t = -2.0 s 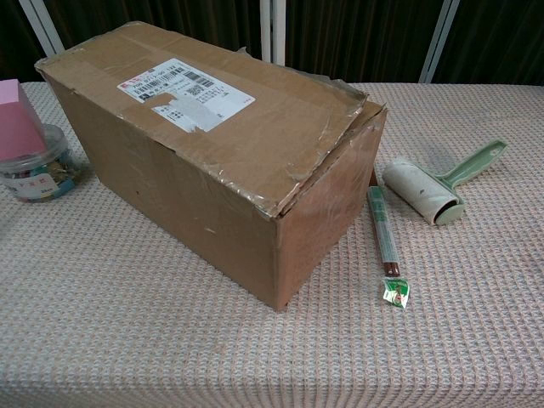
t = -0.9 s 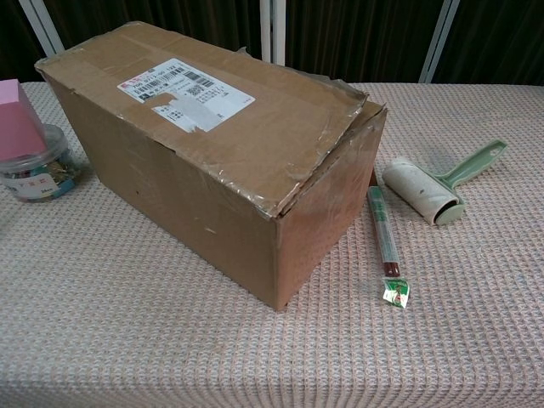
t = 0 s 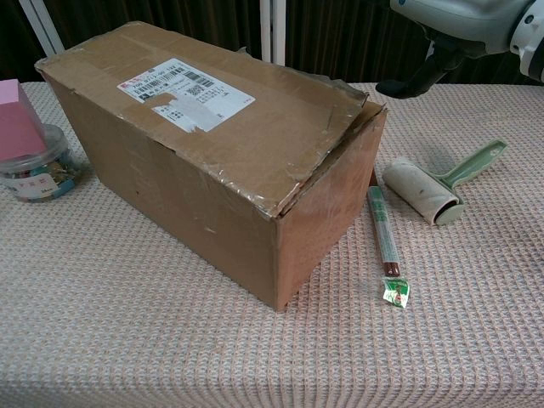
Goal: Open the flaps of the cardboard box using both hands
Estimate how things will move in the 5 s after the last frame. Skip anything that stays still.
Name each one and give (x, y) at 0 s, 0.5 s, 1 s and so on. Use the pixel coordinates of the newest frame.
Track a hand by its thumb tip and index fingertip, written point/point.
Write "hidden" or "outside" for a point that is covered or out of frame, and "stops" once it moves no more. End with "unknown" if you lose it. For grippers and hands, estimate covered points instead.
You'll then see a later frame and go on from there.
brown cardboard box: (219, 156) (219, 156) (210, 156) (205, 157) (202, 157) (197, 165) (194, 170) stops
left robot hand: outside outside outside outside outside outside outside outside (65, 99)/(77, 0) (120, 121)/(137, 4) (158, 116)/(180, 18)
right robot hand: (377, 88)/(332, 0) (354, 107)/(289, 5) (333, 104)/(274, 0) (290, 59)/(250, 0) (200, 32)/(162, 0) (78, 82)/(64, 0) (119, 87)/(98, 0) outside outside outside outside

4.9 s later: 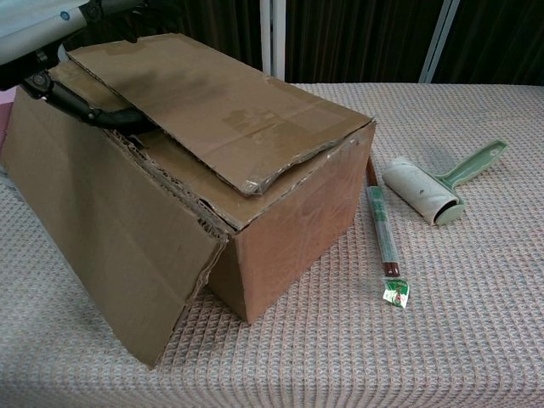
brown cardboard box: (194, 170) (195, 168) (198, 164) (199, 161) (199, 161) (199, 161) (199, 161) (187, 162) (174, 163) stops
left robot hand: (153, 122)/(177, 21) (179, 92)/(193, 6) (214, 34)/(223, 0) outside outside outside (187, 116)/(228, 8) (172, 115)/(209, 2) (130, 33)/(149, 0) outside outside

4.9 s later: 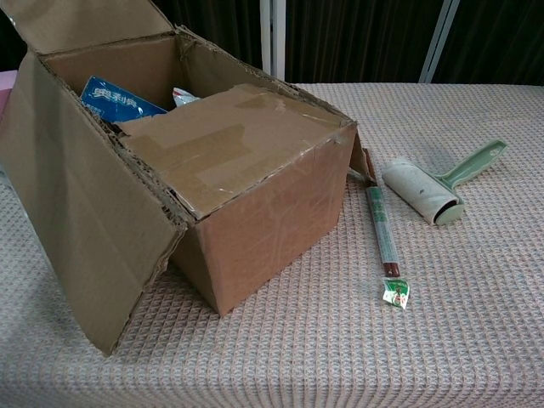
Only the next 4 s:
brown cardboard box: (174, 163) (174, 163) (174, 163) (174, 163) (175, 164) (184, 167) (189, 168) stops
right robot hand: outside outside (444, 7)/(395, 0) (299, 60)/(243, 57) (230, 96)/(181, 95) (230, 75)/(192, 72) outside outside outside

